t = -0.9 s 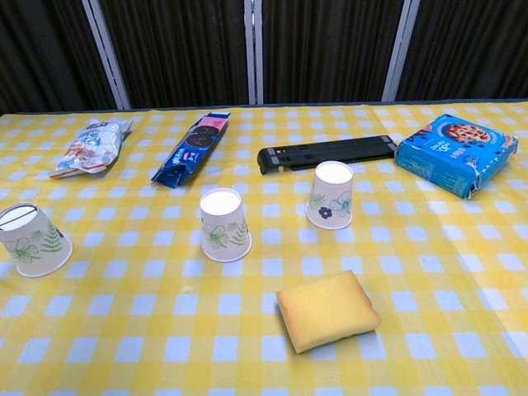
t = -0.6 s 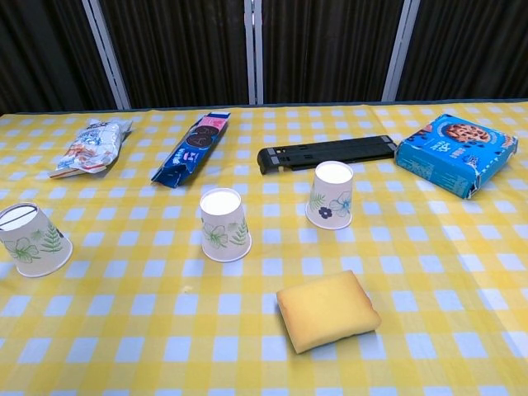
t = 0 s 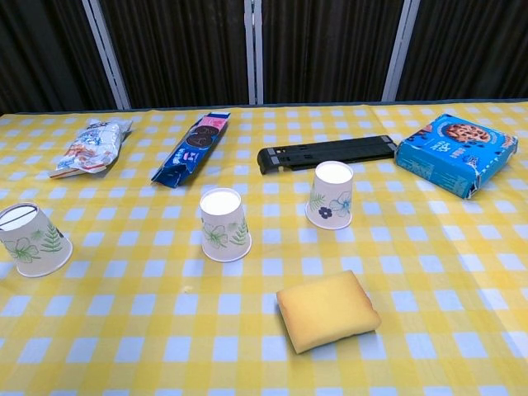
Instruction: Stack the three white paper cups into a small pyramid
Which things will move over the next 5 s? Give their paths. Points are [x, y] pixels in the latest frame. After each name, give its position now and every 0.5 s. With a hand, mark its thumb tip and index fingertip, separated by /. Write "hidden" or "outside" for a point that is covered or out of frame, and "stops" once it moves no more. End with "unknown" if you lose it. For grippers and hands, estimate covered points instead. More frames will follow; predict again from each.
white paper cup with black line on its base: [34, 240] [34, 240] [34, 240] [34, 240] [44, 230] [89, 213] [161, 207] [186, 223] [192, 224] stops
white paper cup with green leaf print: [224, 225] [224, 225] [224, 225] [224, 225] [224, 225] [224, 225] [229, 226] [241, 227] [248, 228] stops
left robot hand: outside outside [0, 227]/[16, 172] [0, 243]/[30, 201] [13, 234]/[42, 197] [63, 213]/[87, 178] [138, 206]/[159, 172] [158, 226]/[185, 176] [92, 218]/[127, 144] outside outside

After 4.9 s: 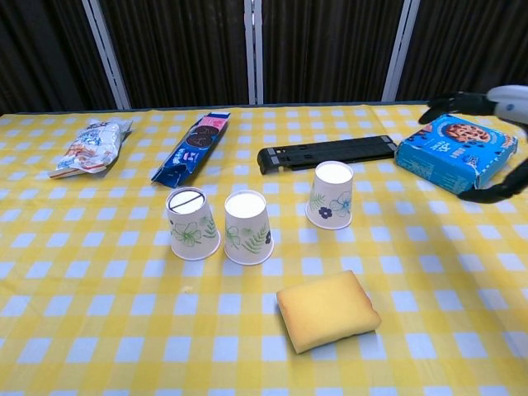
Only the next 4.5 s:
white paper cup with blue flower print: [331, 196] [331, 196] [331, 196] [327, 195] [312, 156] [253, 157] [215, 165] [211, 176] stops
right robot hand: [460, 196]/[421, 121] [365, 201]/[340, 143] [347, 199]/[325, 153] [338, 195]/[324, 160] [327, 157]/[309, 117] [266, 159]/[246, 116] [225, 168]/[204, 124] [221, 182]/[199, 134] [258, 165]/[228, 90] [424, 145]/[390, 55]

